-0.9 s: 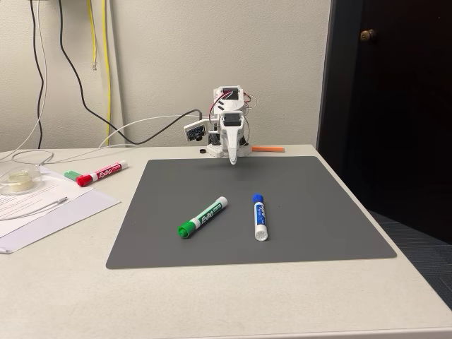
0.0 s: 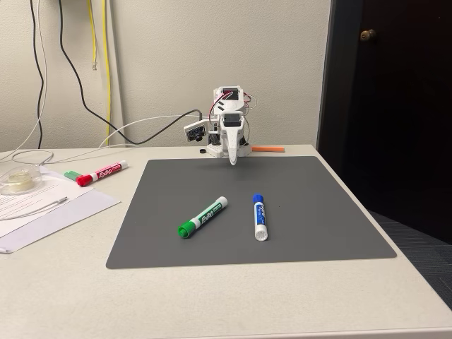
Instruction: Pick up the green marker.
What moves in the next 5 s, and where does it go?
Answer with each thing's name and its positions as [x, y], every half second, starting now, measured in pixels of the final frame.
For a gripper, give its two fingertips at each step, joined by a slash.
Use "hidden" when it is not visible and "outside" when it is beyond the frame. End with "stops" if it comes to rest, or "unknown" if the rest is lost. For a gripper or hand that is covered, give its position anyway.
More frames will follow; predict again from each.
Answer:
green marker: [203, 217] [203, 217] [203, 217] [203, 217] [203, 217] [201, 207] [210, 197] [219, 202] [216, 201] [219, 202] [222, 203]
white robot gripper: [232, 162]/[233, 165] [223, 155]/[224, 157] [211, 154]/[216, 157] [191, 183]/[213, 184] [188, 205]/[213, 209] [191, 218]/[208, 221] [198, 219]/[210, 221] [202, 215]/[222, 220] [205, 207]/[225, 213] [216, 198]/[234, 204] [217, 202]/[234, 208]

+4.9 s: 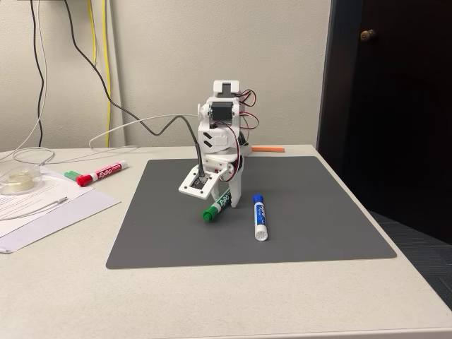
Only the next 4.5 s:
green marker: [221, 203] [227, 203] [225, 203] [221, 201] [231, 119] [230, 102] [230, 84] [228, 77] [226, 78] [224, 78]
white robot gripper: [217, 202]/[234, 208] [220, 203]/[234, 208] [220, 203]/[232, 208] [216, 201]/[228, 207] [227, 121]/[237, 125] [229, 104]/[235, 103] [230, 87]/[232, 81] [229, 80]/[230, 73] [227, 81]/[228, 74] [225, 82]/[226, 75]

